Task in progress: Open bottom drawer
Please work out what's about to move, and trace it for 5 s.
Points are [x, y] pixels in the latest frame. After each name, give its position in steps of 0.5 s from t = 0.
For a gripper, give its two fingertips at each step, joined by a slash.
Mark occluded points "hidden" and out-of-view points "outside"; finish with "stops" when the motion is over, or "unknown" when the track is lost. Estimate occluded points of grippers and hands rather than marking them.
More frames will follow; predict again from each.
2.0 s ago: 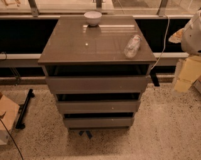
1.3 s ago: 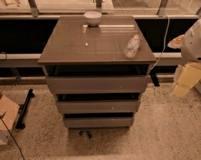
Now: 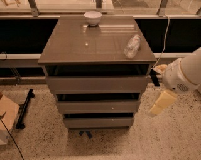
robot gripper: [153, 69]/[150, 115] [144, 74]/[141, 119] [138, 80]/[133, 121] [137, 83]/[133, 124] [136, 87]/[132, 128] [135, 92]/[130, 132] [135, 96]/[132, 133] [136, 99]/[133, 134] [136, 99]/[133, 134] [134, 101]/[132, 135] [132, 103]/[131, 136]

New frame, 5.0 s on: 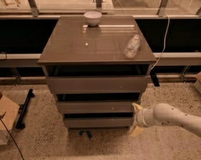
robot gripper: [132, 103]/[131, 136] [133, 106]/[129, 137] [133, 108]/[127, 137] [131, 110]/[124, 138] [129, 112]/[121, 139] [126, 114]/[119, 140] [124, 114]/[116, 139] [121, 113]/[114, 137] [120, 113]/[112, 135] [118, 114]/[112, 132] [117, 118]/[114, 129]

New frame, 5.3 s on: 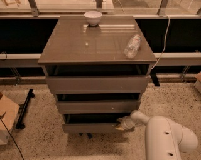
grey bottom drawer: [99, 124] [99, 125] [99, 126] [99, 127] [99, 129] stops
robot gripper: [117, 120]/[115, 128] [117, 121]/[115, 135] [117, 123]/[115, 143] [117, 125]/[115, 147] [117, 128]/[115, 145] [116, 131]/[115, 143] [115, 132]/[115, 141] [115, 130]/[114, 142] [117, 124]/[115, 149] [117, 126]/[116, 151] [118, 129]/[117, 152]

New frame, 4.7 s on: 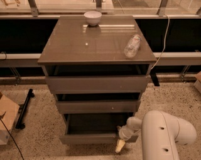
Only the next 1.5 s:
grey bottom drawer: [99, 129] [99, 132] [99, 135] [99, 136]
robot gripper: [117, 127]/[117, 152] [119, 133]/[117, 152] [118, 140]/[117, 153] [118, 144]/[117, 153]

